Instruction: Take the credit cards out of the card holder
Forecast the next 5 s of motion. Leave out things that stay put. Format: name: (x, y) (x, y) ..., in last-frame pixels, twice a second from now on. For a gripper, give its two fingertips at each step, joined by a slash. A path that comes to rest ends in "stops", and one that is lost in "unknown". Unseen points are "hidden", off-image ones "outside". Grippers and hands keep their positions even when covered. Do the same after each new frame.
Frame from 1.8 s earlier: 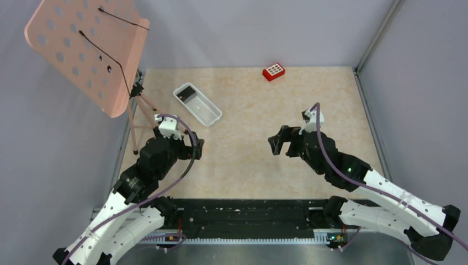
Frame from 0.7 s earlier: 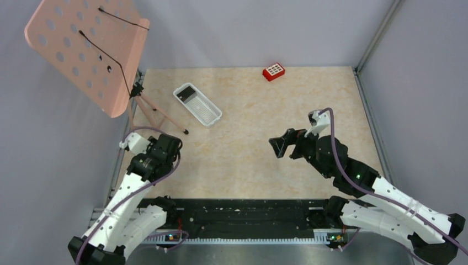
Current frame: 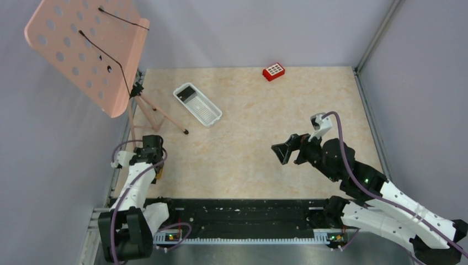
orange card holder: (153, 168) (156, 166) (159, 164) hidden hidden (172, 163) (197, 161) (225, 176) (227, 176) (231, 175) (238, 173)
robot's left gripper: (149, 178)/(152, 161) (152, 175)/(154, 164) (167, 166)/(167, 166) (191, 170)/(191, 170) (163, 158)/(164, 156) (160, 161)/(160, 159) (191, 154)/(191, 154) (226, 163)/(232, 160) (210, 172)/(221, 169) (218, 181)/(225, 178) (234, 181)/(239, 179)
robot's right gripper: (273, 145)/(291, 140) (271, 146)/(290, 141) (274, 145)/(293, 141) (274, 144)/(294, 141) (279, 143)/(298, 139) (281, 143)/(299, 139) (281, 142)/(300, 139) (274, 151)/(293, 148) (257, 175)/(266, 175) (249, 178)/(256, 179) (254, 174)/(261, 174)

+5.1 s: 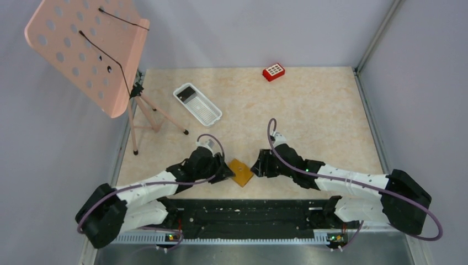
orange card holder: (240, 172) (238, 172) (238, 173) (241, 175) (250, 177) stops
robot's left gripper: (228, 177)/(234, 174) (199, 164)/(206, 160) (195, 169)/(202, 165) (200, 173)/(206, 169) (214, 178)/(222, 174) (220, 178)/(231, 173) (214, 177)/(225, 172) (210, 177)/(220, 171) (210, 178)/(220, 172) (214, 179)/(224, 174) (211, 176)/(221, 171)
robot's right gripper: (251, 169)/(259, 168) (240, 167)/(247, 165) (235, 169)/(241, 167) (238, 168)/(241, 167) (252, 173)/(254, 172) (251, 167)/(251, 167) (250, 169)/(254, 168) (251, 172)/(256, 168) (250, 170)/(250, 170) (248, 171)/(248, 171) (251, 174)/(256, 170)

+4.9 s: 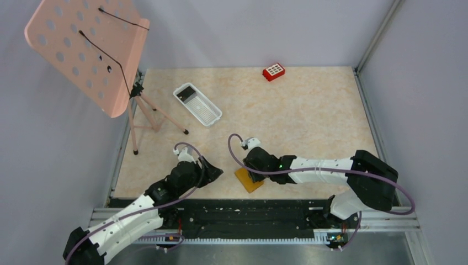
orange card holder: (249, 179) (248, 178) (248, 178) (247, 180) (246, 182) (244, 182) (244, 182) (249, 177) (253, 172) (263, 172) (266, 171)
robot's left gripper: (212, 176)/(221, 171) (210, 176)/(220, 172) (210, 177)/(220, 172) (211, 178)/(221, 173) (213, 177)/(223, 172) (213, 177)/(222, 172) (213, 177)/(223, 172) (216, 178)/(225, 174) (224, 172)/(235, 169) (226, 173)/(236, 170) (235, 168)/(245, 165)
robot's right gripper: (250, 175)/(254, 171) (249, 170)/(253, 167) (247, 173)/(250, 170) (246, 172)/(246, 172) (245, 179)/(250, 176) (243, 178)/(246, 175) (245, 176)/(245, 176) (255, 166)/(255, 166) (259, 160)/(259, 160) (283, 162)/(283, 162) (283, 165)/(283, 165)

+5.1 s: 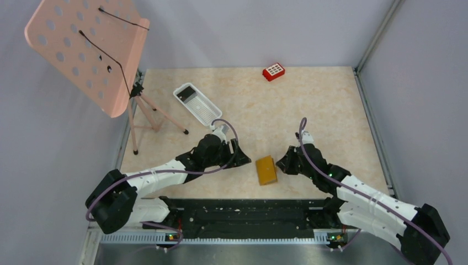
orange card holder: (266, 171) (261, 171) (260, 172) (259, 173) (254, 176) (254, 176) (251, 177) (249, 178) stops
robot's left gripper: (240, 162)/(250, 160) (242, 164)/(253, 162) (245, 164)/(256, 163) (248, 164)/(257, 164) (251, 165)/(251, 165) (248, 165)/(248, 165) (243, 166)/(243, 166) (238, 168)/(238, 168) (230, 174)/(230, 174) (229, 179)/(229, 179) (230, 180)/(230, 180)
robot's right gripper: (277, 163)/(277, 163) (271, 163)/(271, 163) (269, 164)/(269, 164) (269, 163)/(269, 163) (276, 166)/(279, 166) (261, 158)/(264, 158) (262, 177)/(265, 178) (261, 178)/(264, 179) (261, 179)/(265, 179) (254, 177)/(263, 177) (253, 178)/(261, 178)

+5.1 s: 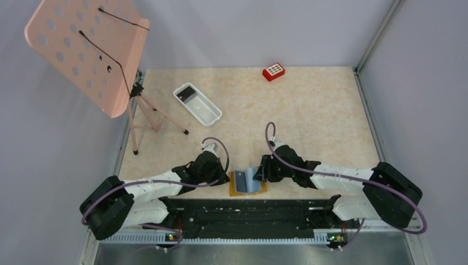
robot's right gripper: (254, 178)/(260, 178) (255, 177)/(258, 177) (255, 177)/(257, 176) (256, 176)/(257, 176) (259, 177)/(260, 177) (260, 177)/(261, 177) (257, 166)/(262, 166) (247, 173)/(250, 172) (250, 180)/(253, 181) (244, 174)/(247, 174) (243, 179)/(246, 179)

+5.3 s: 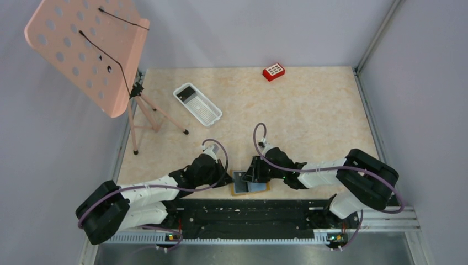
black credit card: (241, 182) (242, 182) (242, 182) (245, 182) (253, 179) (260, 176) (256, 179) (252, 184) (252, 185) (246, 162) (241, 146)
robot's left gripper: (233, 180)/(233, 180) (233, 181)/(233, 181) (233, 181)/(233, 181) (233, 181)/(233, 181) (234, 181)/(234, 181) (231, 179)/(238, 177) (232, 158)/(241, 160) (241, 165)/(247, 168) (247, 172)/(249, 174) (248, 171)/(248, 171) (228, 125)/(228, 125)
robot's right gripper: (242, 179)/(246, 179) (245, 178)/(249, 178) (243, 178)/(247, 178) (249, 178)/(249, 178) (256, 176)/(256, 176) (266, 170)/(266, 170) (261, 173)/(261, 173) (257, 176)/(257, 176) (256, 178)/(256, 178) (257, 175)/(258, 174) (265, 163)/(273, 157)

